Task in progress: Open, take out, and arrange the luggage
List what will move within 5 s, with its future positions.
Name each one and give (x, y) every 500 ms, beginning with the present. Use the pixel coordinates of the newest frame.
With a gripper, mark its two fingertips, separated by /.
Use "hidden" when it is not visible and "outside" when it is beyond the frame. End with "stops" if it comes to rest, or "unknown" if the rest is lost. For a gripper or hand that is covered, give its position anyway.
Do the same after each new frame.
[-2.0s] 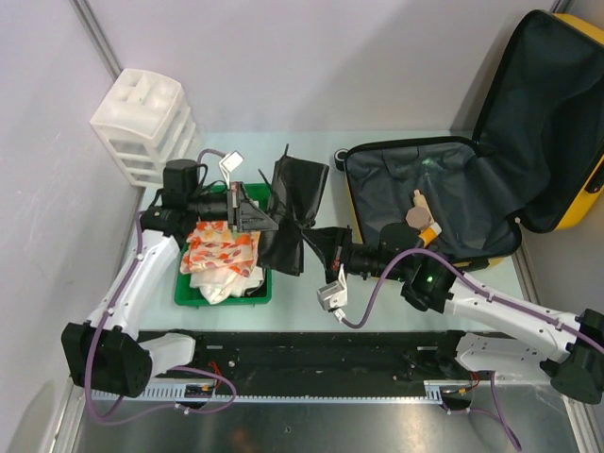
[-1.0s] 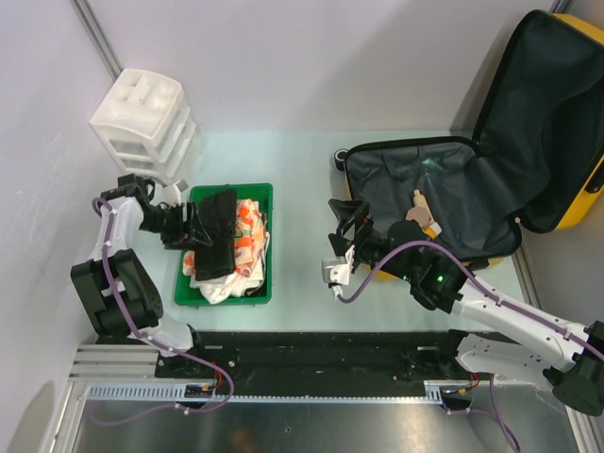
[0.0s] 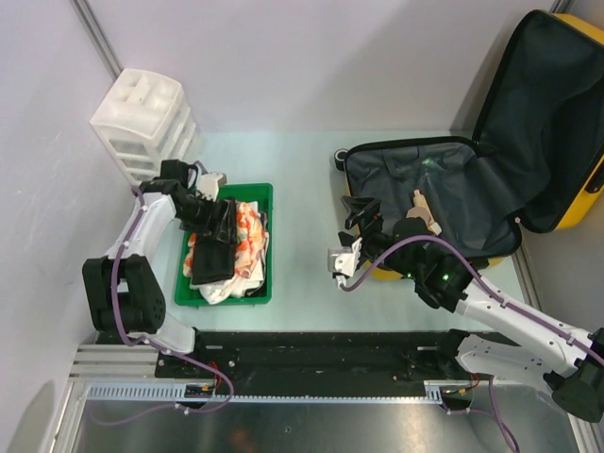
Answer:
black folded garment: (214, 242) (214, 242) (214, 242) hidden hidden hidden (128, 249) stops
green bin of clothes: (225, 245) (225, 245) (219, 246) (204, 248) (183, 250) (163, 253) (146, 255) stops
white drawer organizer: (146, 128) (146, 128) (146, 128) (146, 128) (146, 128) (146, 128) (146, 128) (146, 128) (147, 128) (168, 129) (198, 138)
robot's left gripper: (207, 233)/(229, 240) (244, 165)/(268, 181) (275, 186)/(293, 202) (254, 211)/(267, 232) (210, 214)/(224, 235) (192, 220)/(203, 245) (172, 72)/(205, 90) (149, 111)/(176, 114) (163, 128)/(179, 131) (188, 129)/(188, 129) (255, 148)/(255, 148)
robot's right gripper: (339, 232)/(341, 199) (353, 231)/(358, 198) (366, 231)/(374, 197) (373, 229)/(381, 195) (371, 230)/(379, 196) (370, 229)/(377, 195) (368, 228)/(378, 194) (371, 230)/(385, 196) (372, 232)/(386, 198) (372, 232)/(386, 198) (383, 219)/(405, 188)

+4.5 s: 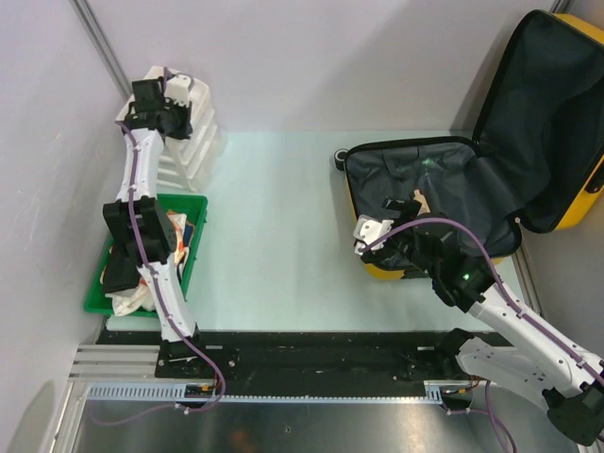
white drawer organizer: (170, 129) (200, 139) (231, 149) (256, 157) stops
robot's left gripper: (192, 130)/(192, 130) (260, 151)/(260, 151) (268, 162)/(281, 167) (293, 171)/(299, 179) (305, 216)/(306, 217) (288, 197)/(303, 212) (296, 190)/(315, 212) (297, 156)/(323, 182) (283, 141)/(307, 163) (296, 151)/(315, 173) (303, 158)/(319, 177)
robot's right gripper: (372, 232)/(386, 198) (386, 217)/(409, 187) (391, 212)/(419, 187) (386, 213)/(413, 189) (390, 213)/(418, 189) (400, 213)/(430, 190) (407, 212)/(438, 190) (423, 220)/(453, 207) (416, 231)/(442, 222) (414, 226)/(435, 209) (413, 233)/(422, 207)

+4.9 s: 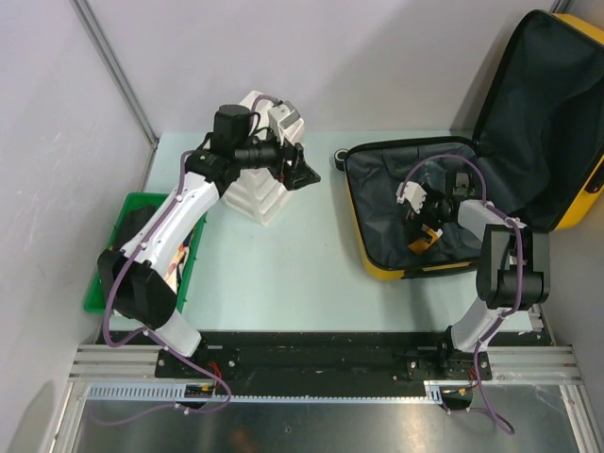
round pink compact: hidden hidden (319, 216) (315, 224) hidden (307, 245) (307, 245) hidden hidden hidden hidden
robot's left gripper: (303, 158)/(319, 177) (293, 157)/(310, 174) (265, 150)/(285, 163) (250, 174)/(271, 192) (245, 193)/(267, 211) (287, 202)/(302, 231) (302, 230)/(310, 255) (310, 236)/(314, 259) (305, 237)/(310, 260) (314, 218)/(320, 239) (267, 127)/(285, 146)
robot's right gripper: (413, 233)/(423, 207) (413, 226)/(420, 208) (357, 198)/(364, 177) (309, 249)/(310, 230) (305, 258)/(308, 231) (329, 184)/(345, 153) (412, 190)/(438, 170) (415, 195)/(440, 175) stops

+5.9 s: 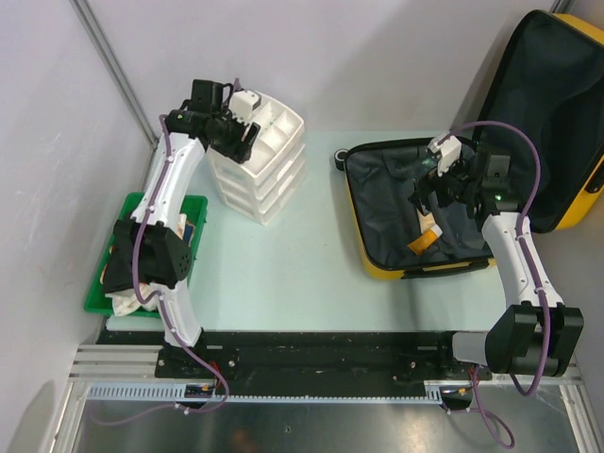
beige cosmetic tube: (424, 211) (424, 211) (424, 211) (424, 211) (421, 208) (396, 193) (367, 194) (359, 202) (358, 205) (305, 98) (266, 68)
robot's left gripper: (229, 145)/(249, 157) (221, 127)/(248, 144) (246, 106)/(273, 128) (259, 119)/(283, 140) (261, 129)/(284, 150) (308, 163)/(299, 199) (367, 220)/(347, 237) (367, 220)/(354, 231) (366, 222)/(366, 222) (342, 78)/(342, 78) (264, 53)/(264, 53)
robot's right gripper: (409, 197)/(434, 178) (409, 198)/(435, 179) (419, 217)/(442, 208) (413, 218)/(435, 214) (417, 205)/(421, 204) (406, 171)/(407, 171) (352, 197)/(352, 198) (353, 198)/(353, 198) (352, 188)/(366, 197) (429, 140)/(446, 155) (428, 149)/(448, 161)

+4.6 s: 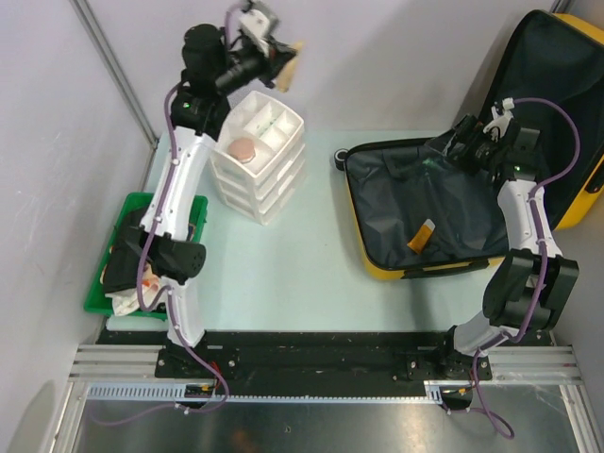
beige cosmetic tube: (289, 66) (258, 68) (248, 75) (253, 87) (255, 93) stops
orange tube with white cap: (421, 237) (421, 237) (421, 237) (421, 237) (421, 237) (421, 237) (420, 236) (414, 228) (387, 195) (359, 161) (344, 157)
robot's left gripper: (298, 52)/(298, 52) (258, 54)/(258, 54) (248, 59)/(248, 59) (255, 79)/(257, 79) (237, 82)/(263, 84) (193, 69)/(223, 74) (210, 104)/(236, 110) (211, 100)/(236, 107) (225, 76)/(249, 93) (316, 124)/(327, 135) (327, 140)/(338, 146)
robot's right gripper: (427, 143)/(446, 157) (427, 153)/(449, 163) (425, 163)/(449, 167) (426, 168)/(450, 170) (428, 183)/(453, 179) (423, 239)/(428, 210) (424, 252)/(414, 226) (419, 235)/(418, 231) (421, 174)/(422, 173) (354, 147)/(355, 146) (334, 158)/(335, 156)

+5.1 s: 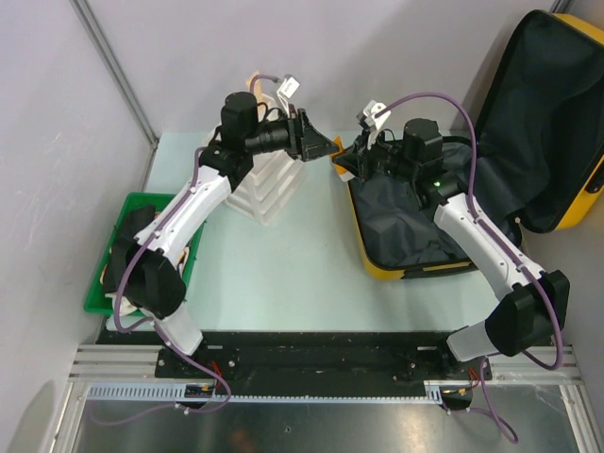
orange tube with white cap: (341, 159) (333, 159) (304, 132) (249, 89) (238, 99) (241, 112) stops
robot's left gripper: (330, 143)/(339, 148) (327, 146)/(327, 146) (314, 140)/(314, 140) (239, 78)/(239, 78) (233, 88)/(233, 88) (238, 101)/(238, 101) (234, 103)/(246, 108) (223, 88)/(247, 97) (188, 76)/(223, 88) (240, 164)/(267, 174) (231, 206)/(260, 219)
robot's right gripper: (334, 157)/(335, 156) (334, 175)/(352, 148) (334, 195)/(344, 166) (346, 203)/(358, 178) (347, 202)/(359, 178) (348, 203)/(360, 178) (349, 204)/(362, 179) (350, 202)/(364, 176) (377, 164)/(401, 149) (410, 164)/(439, 162) (401, 217)/(431, 210)

